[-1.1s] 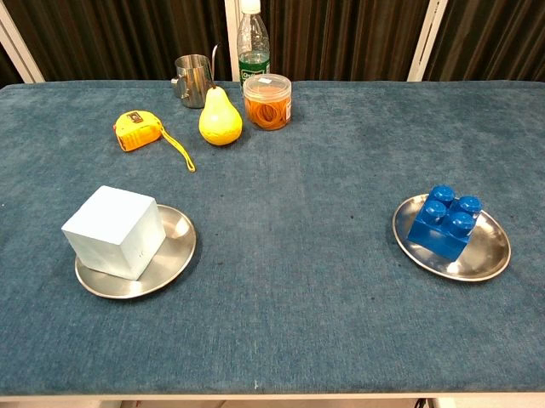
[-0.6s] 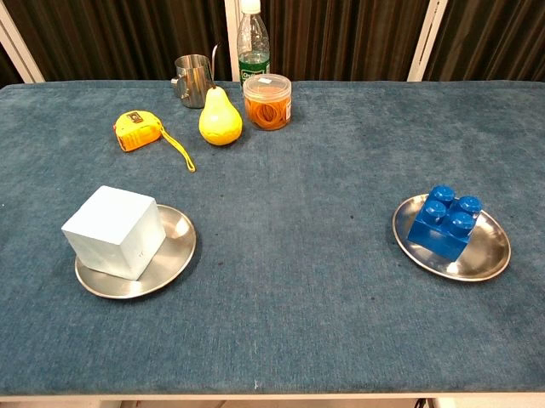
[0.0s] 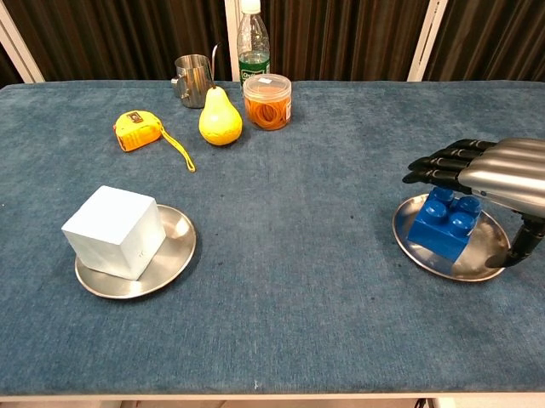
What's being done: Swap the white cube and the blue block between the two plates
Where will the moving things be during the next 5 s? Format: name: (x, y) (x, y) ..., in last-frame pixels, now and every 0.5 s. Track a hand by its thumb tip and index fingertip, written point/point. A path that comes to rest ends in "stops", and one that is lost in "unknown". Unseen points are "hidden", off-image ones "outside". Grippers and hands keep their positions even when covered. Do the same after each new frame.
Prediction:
blue toy block: (444, 224) (452, 229) (426, 188) (291, 193) (272, 193) (272, 193) (272, 193) (272, 193) (272, 193) hidden (272, 193)
white cube: (115, 232) (115, 232) (115, 232) (115, 232) (115, 232) (115, 232) (116, 227) (123, 214) (178, 197) (297, 239) (324, 249)
left robot hand: outside outside outside outside outside (0, 306)/(49, 178) (71, 281)/(127, 194) (143, 240)/(166, 204) (207, 223)/(211, 199) (332, 271)/(344, 223) (353, 252)/(390, 131)
right robot hand: (487, 263)/(404, 180) (473, 248)/(434, 204) (445, 210)/(411, 161) (311, 212)/(279, 167) (312, 216)/(250, 134) outside outside outside outside outside outside

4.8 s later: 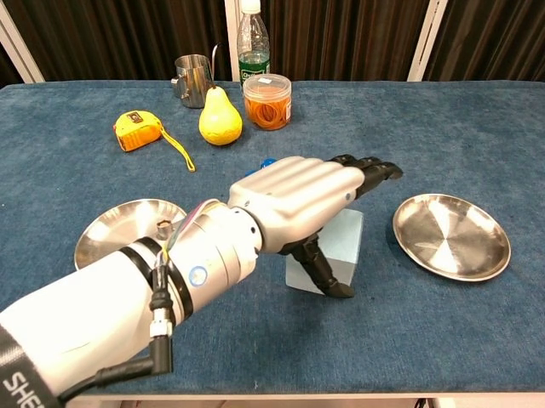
blue toy block: (272, 193) (272, 193) (272, 193) (269, 192) (254, 182) (218, 161) (149, 211) (142, 230) stops
left robot hand: (353, 294)/(401, 173) (354, 169)/(369, 46) (298, 174)/(296, 87) (286, 198)/(282, 121) (266, 204)/(262, 148) (228, 186)/(227, 122) (156, 239)/(173, 184) (119, 250)/(154, 150) (0, 204)/(7, 91) outside outside
right robot hand: outside outside outside outside outside outside outside outside (502, 270)/(423, 146) (338, 296)/(273, 195) (336, 283)/(300, 225)

